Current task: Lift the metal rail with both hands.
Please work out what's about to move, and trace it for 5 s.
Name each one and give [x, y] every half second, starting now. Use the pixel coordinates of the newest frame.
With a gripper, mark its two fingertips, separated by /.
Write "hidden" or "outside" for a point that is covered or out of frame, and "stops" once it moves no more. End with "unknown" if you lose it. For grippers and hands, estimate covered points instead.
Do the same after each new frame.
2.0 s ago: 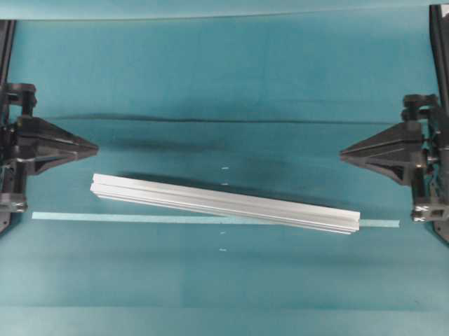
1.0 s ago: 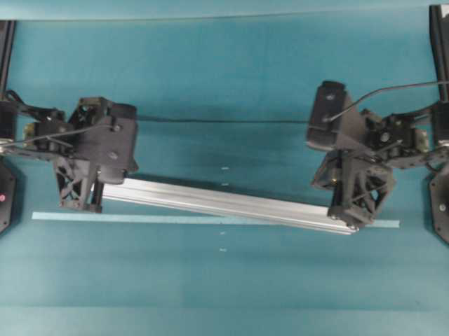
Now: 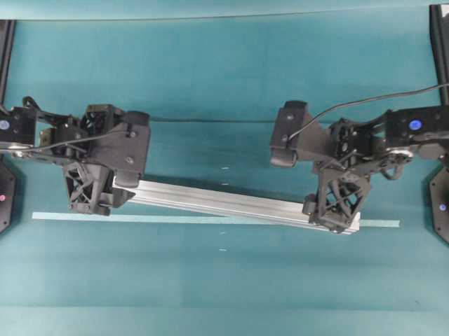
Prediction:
silver metal rail: [225, 204] [225, 204] [225, 204] [225, 204] [225, 204] [225, 204] [225, 206] [224, 199] [221, 182] [220, 162] [219, 140]
robot's left gripper: [146, 153]/[136, 200] [146, 160]/[140, 205] [151, 163]/[146, 206] [148, 163]/[143, 206] [152, 170]/[146, 211] [152, 188]/[148, 207] [152, 192]/[149, 207] [152, 190]/[148, 205] [141, 172]/[137, 188] [122, 146]/[119, 166] [111, 136]/[110, 158]
robot's right gripper: [303, 218]/[311, 173] [304, 230]/[310, 185] [304, 238]/[310, 194] [301, 238]/[307, 196] [301, 239]/[307, 198] [301, 236]/[307, 201] [301, 233]/[304, 214] [300, 227]/[304, 208] [302, 212]/[306, 191] [318, 187]/[322, 162] [346, 161]/[349, 133]

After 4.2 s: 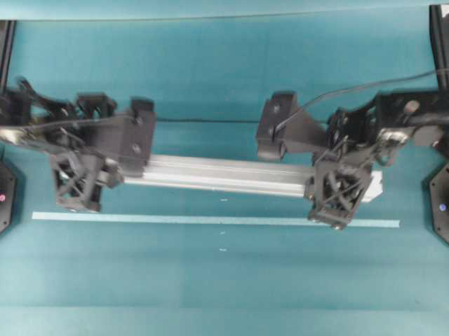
silver metal rail: [220, 176] [219, 153] [218, 131] [217, 125] [215, 125] [220, 141] [222, 163] [223, 176] [224, 187] [223, 194] [223, 200]
robot's left gripper: [133, 163]/[129, 180] [120, 141]/[118, 162] [101, 132]/[100, 155] [94, 124]/[93, 149] [93, 123]/[92, 147] [99, 129]/[98, 152] [121, 157]/[120, 177] [138, 171]/[137, 189] [142, 180]/[141, 196] [142, 185]/[141, 201] [144, 190]/[143, 205]
robot's right gripper: [307, 203]/[311, 181] [333, 175]/[336, 149] [349, 152]/[351, 123] [352, 150]/[354, 119] [351, 150]/[353, 120] [351, 161]/[353, 133] [331, 186]/[333, 162] [325, 199]/[326, 178] [314, 206]/[315, 187] [308, 211]/[309, 193] [306, 218]/[307, 200]

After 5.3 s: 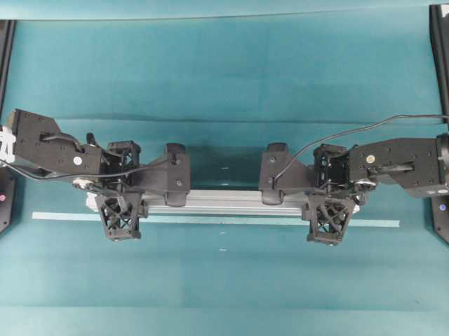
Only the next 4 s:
robot's left gripper: [145, 194]/[144, 209] [147, 194]/[147, 210] [147, 197]/[146, 212] [152, 197]/[151, 212] [155, 184]/[153, 227] [155, 179]/[153, 223] [146, 162]/[143, 211] [143, 148]/[141, 200] [118, 137]/[114, 191]
robot's right gripper: [306, 218]/[307, 201] [306, 219]/[307, 201] [306, 220]/[306, 203] [304, 221]/[304, 203] [301, 235]/[303, 192] [294, 221]/[298, 178] [287, 188]/[293, 140] [299, 178]/[304, 128] [337, 164]/[339, 109]

